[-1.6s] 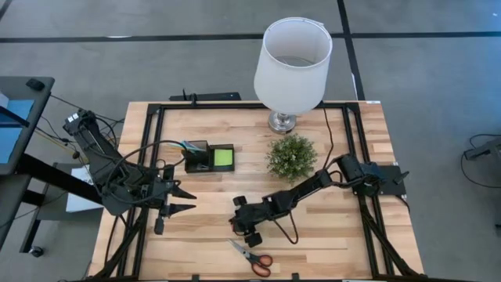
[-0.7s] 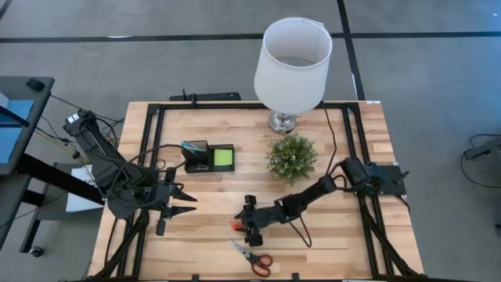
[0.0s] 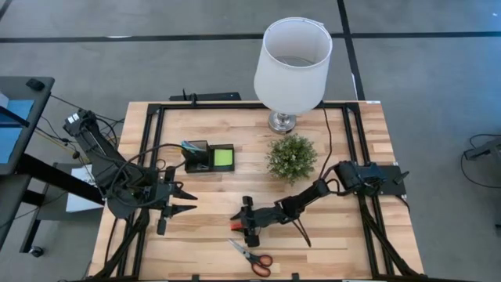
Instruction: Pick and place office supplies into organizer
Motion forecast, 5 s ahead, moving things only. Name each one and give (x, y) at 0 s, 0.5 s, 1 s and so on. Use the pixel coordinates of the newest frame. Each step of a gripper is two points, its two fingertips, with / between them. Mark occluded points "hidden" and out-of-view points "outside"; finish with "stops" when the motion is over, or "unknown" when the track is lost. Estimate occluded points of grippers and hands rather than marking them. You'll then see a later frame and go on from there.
small red stapler: (236, 226) (224, 205) (212, 184) (200, 163) (199, 158) hidden (203, 161) stops
robot's left gripper: (198, 200)/(197, 206) (198, 199)/(197, 206) (197, 189)/(196, 196) (193, 185)/(193, 192) (181, 184)/(181, 192) (180, 189)/(179, 197) (185, 194)/(184, 202) (209, 211)/(209, 218) (243, 233)/(240, 238) (252, 239)/(246, 244) (254, 236)/(243, 243)
robot's right gripper: (236, 231)/(235, 222) (237, 232)/(236, 227) (225, 212)/(225, 209) (195, 165)/(195, 162) (194, 158)/(195, 154) (194, 166)/(197, 156) (232, 219)/(231, 210) (264, 239)/(264, 232) (289, 223)/(291, 217) (300, 226)/(304, 220) (296, 229)/(300, 224)

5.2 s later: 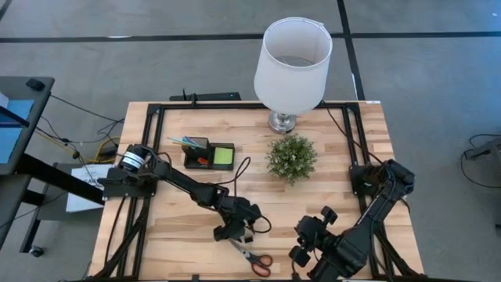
robot's left gripper: (255, 235)/(243, 242) (260, 240)/(247, 247) (254, 233)/(244, 240) (253, 231)/(248, 235) (242, 210)/(239, 214) (218, 173)/(217, 179) (194, 156)/(193, 161) (193, 153)/(194, 164) (200, 155)/(202, 166) (224, 158)/(225, 169) (232, 153)/(234, 167)
robot's right gripper: (296, 227)/(299, 222) (293, 223)/(297, 217) (298, 234)/(302, 228) (297, 235)/(300, 229) (294, 234)/(298, 229) (290, 236)/(293, 230) (288, 237)/(291, 230) (288, 236)/(290, 230) (283, 237)/(286, 231) (272, 258)/(273, 253) (268, 263)/(269, 258)

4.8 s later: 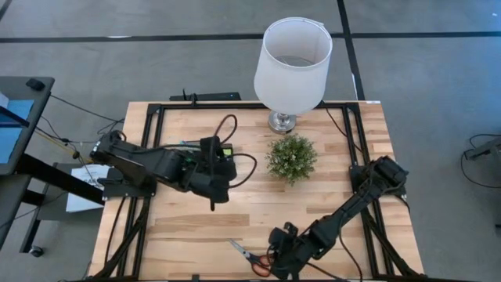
red-handled scissors: (254, 259) (255, 256) (257, 254) (259, 251) hidden hidden hidden hidden (252, 193) stops
robot's left gripper: (232, 158)/(234, 171) (230, 151)/(233, 165) (226, 152)/(229, 166) (226, 152)/(229, 166) (214, 156)/(216, 170) (197, 177)/(201, 191) (204, 191)/(208, 203) (239, 198)/(240, 209) (239, 193)/(241, 204) stops
robot's right gripper: (270, 254)/(272, 249) (272, 256)/(273, 251) (266, 261)/(267, 257) (270, 233)/(271, 229) (235, 197)/(236, 194) (227, 193)/(228, 190) (239, 214)/(239, 210) (259, 207)/(259, 202) (264, 205)/(264, 199) (264, 202)/(264, 197) (263, 200)/(263, 195)

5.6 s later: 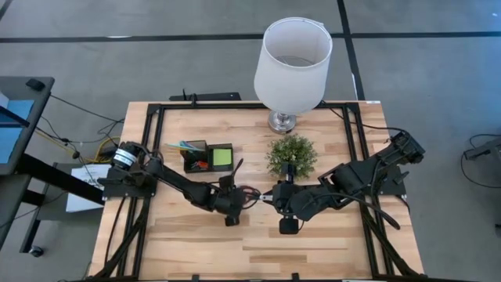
red-handled scissors: (255, 196) (255, 196) (255, 196) (255, 197) (251, 195) hidden hidden hidden hidden (179, 193) (191, 196)
robot's left gripper: (241, 195)/(242, 206) (241, 197)/(242, 208) (246, 203)/(247, 215) (246, 204)/(247, 214) (244, 206)/(245, 209) (213, 188)/(213, 188) (199, 180)/(199, 180) (183, 182)/(183, 182) (167, 200)/(167, 201) (167, 194)/(170, 202) (174, 193)/(176, 201)
robot's right gripper: (264, 201)/(264, 195) (264, 201)/(264, 195) (264, 201)/(264, 195) (264, 201)/(264, 196) (266, 206)/(266, 201) (269, 212)/(269, 207) (270, 211)/(270, 206) (268, 219)/(267, 214) (244, 211)/(244, 206) (222, 202)/(223, 198) (221, 204)/(222, 200)

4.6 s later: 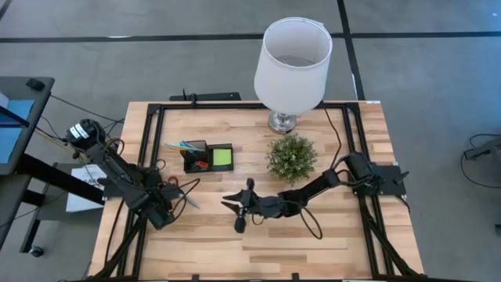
red-handled scissors: (179, 193) (194, 197) (209, 201) (210, 200) (211, 200) (211, 200) hidden hidden hidden hidden hidden
robot's left gripper: (167, 194)/(169, 201) (183, 199)/(184, 206) (198, 199)/(199, 207) (201, 197)/(202, 205) (205, 201)/(207, 209) (205, 201)/(206, 205) (203, 201)/(203, 202) (192, 173)/(192, 174) (175, 157)/(175, 157) (171, 158)/(171, 158) (169, 159)/(169, 159)
robot's right gripper: (221, 202)/(222, 198) (221, 204)/(222, 200) (223, 206)/(224, 202) (226, 202)/(227, 198) (226, 208)/(227, 205) (220, 209)/(221, 206) (221, 226)/(221, 222) (221, 229)/(222, 225) stops

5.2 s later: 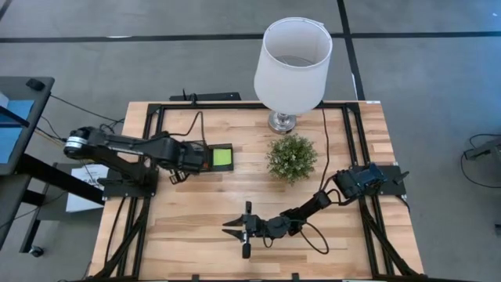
robot's left gripper: (170, 157)/(170, 157) (179, 149)/(180, 152) (189, 146)/(191, 154) (174, 141)/(179, 148) (195, 182)/(194, 190) (190, 169)/(191, 177) (187, 166)/(187, 173) (187, 167)/(187, 174) (186, 173)/(187, 179) stops
robot's right gripper: (222, 229)/(222, 225) (221, 225)/(221, 221) (221, 225)/(221, 221) (254, 216)/(255, 211) (275, 198)/(274, 194) (299, 185)/(299, 181) (308, 197)/(307, 192) (323, 188)/(322, 184) (319, 177)/(318, 173) stops

